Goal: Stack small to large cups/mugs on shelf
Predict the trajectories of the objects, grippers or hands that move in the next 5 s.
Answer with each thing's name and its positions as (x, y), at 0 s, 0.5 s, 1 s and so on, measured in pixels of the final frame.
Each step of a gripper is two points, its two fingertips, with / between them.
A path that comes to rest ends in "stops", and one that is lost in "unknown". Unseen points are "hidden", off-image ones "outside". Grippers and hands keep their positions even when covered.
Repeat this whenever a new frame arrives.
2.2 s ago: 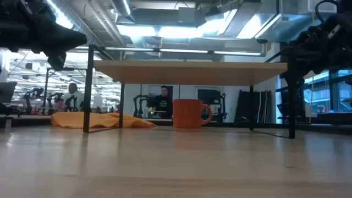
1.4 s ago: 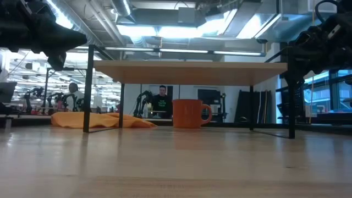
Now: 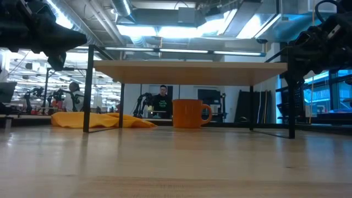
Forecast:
robot's right gripper: (281, 48)/(273, 59) (281, 48)/(273, 59) (278, 45)/(274, 59) outside outside outside outside outside outside outside outside

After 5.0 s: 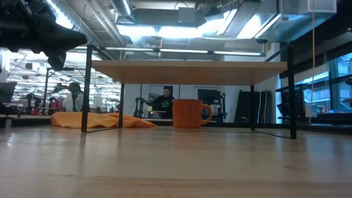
black enamel mug: hidden hidden hidden hidden hidden hidden hidden hidden (340, 7) (284, 2) (254, 19)
robot's right gripper: outside outside outside outside outside outside outside outside outside outside (236, 16)/(236, 17)

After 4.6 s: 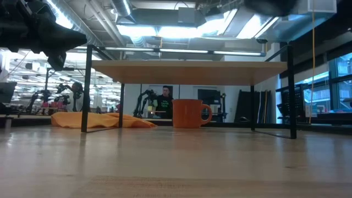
black enamel mug: (271, 1) (250, 24) (230, 46) (227, 47) stops
robot's left gripper: (86, 41)/(85, 39) (86, 41)/(85, 39) (86, 41)/(85, 39) (86, 41)/(85, 39) (86, 41)/(85, 39) (86, 41)/(85, 39) (89, 27)/(89, 24) outside outside (146, 35)/(146, 35) (163, 69)/(163, 67)
robot's right gripper: outside (232, 23)/(232, 24) (223, 40)/(223, 41) (224, 43)/(225, 47) (214, 13)/(216, 20) (201, 29)/(204, 34) (193, 55)/(197, 60) (194, 76)/(199, 80) (197, 77)/(202, 81) (199, 73)/(204, 77) (198, 81)/(204, 85)

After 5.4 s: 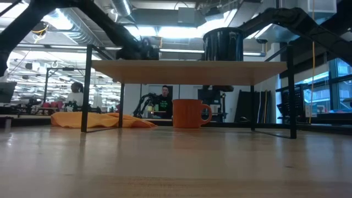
orange mug: (190, 113) (190, 113) (190, 113) (191, 113) (190, 112) (186, 97) (184, 75) (181, 60) (177, 46) (178, 43) (176, 40)
robot's left gripper: (165, 78)/(165, 76) (168, 92)/(168, 91) (167, 93)/(168, 92) (168, 102)/(168, 101) (168, 102)/(168, 101) (164, 102)/(165, 101) (160, 96)/(160, 96) (157, 90)/(158, 89) (160, 85)/(160, 84) (165, 84)/(166, 82) (165, 84)/(165, 83)
robot's right gripper: (202, 91)/(208, 95) (196, 91)/(201, 95) (194, 102)/(200, 105) (195, 102)/(199, 105) (194, 102)/(195, 103) (190, 87)/(191, 88) (191, 68)/(191, 69) (183, 46)/(184, 47) (184, 39)/(184, 41) stops

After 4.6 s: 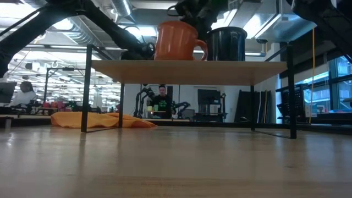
robot's left gripper: (165, 84)/(166, 83) (165, 84)/(165, 83) (165, 84)/(165, 83) (165, 84)/(165, 83) (165, 84)/(165, 83) (165, 83)/(165, 82) (159, 85)/(160, 85) (153, 69)/(153, 69) (146, 38)/(146, 38) (136, 32)/(136, 32) (136, 40)/(136, 40)
robot's right gripper: (184, 39)/(186, 41) (183, 36)/(184, 39) (182, 35)/(184, 38) (181, 38)/(183, 42) (180, 37)/(182, 41) (178, 33)/(183, 44) (187, 42)/(191, 48) (192, 48)/(192, 48) (196, 51)/(196, 51) (200, 51)/(200, 51) (199, 45)/(199, 45)

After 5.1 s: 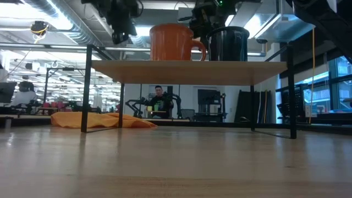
orange mug: (175, 44) (175, 44) (173, 43) (167, 44) (161, 43) (158, 43) (158, 43) (161, 43) (154, 43) (148, 43) (146, 43)
robot's left gripper: (136, 34)/(136, 34) (133, 36)/(133, 36) (146, 37)/(146, 37) (141, 43)/(141, 43) (132, 44)/(132, 44) (129, 46)/(129, 46) (128, 47)/(128, 47) (136, 43)/(136, 43) (135, 47)/(135, 47) (137, 48)/(137, 48) (137, 49)/(137, 49)
robot's right gripper: (199, 44)/(199, 44) (195, 38)/(195, 38) (193, 30)/(193, 30) (186, 31)/(186, 31) (180, 26)/(180, 26) (170, 13)/(170, 13) (180, 32)/(180, 33) (184, 43)/(184, 43) (174, 30)/(174, 30) (163, 23)/(163, 23) (163, 18)/(163, 19)

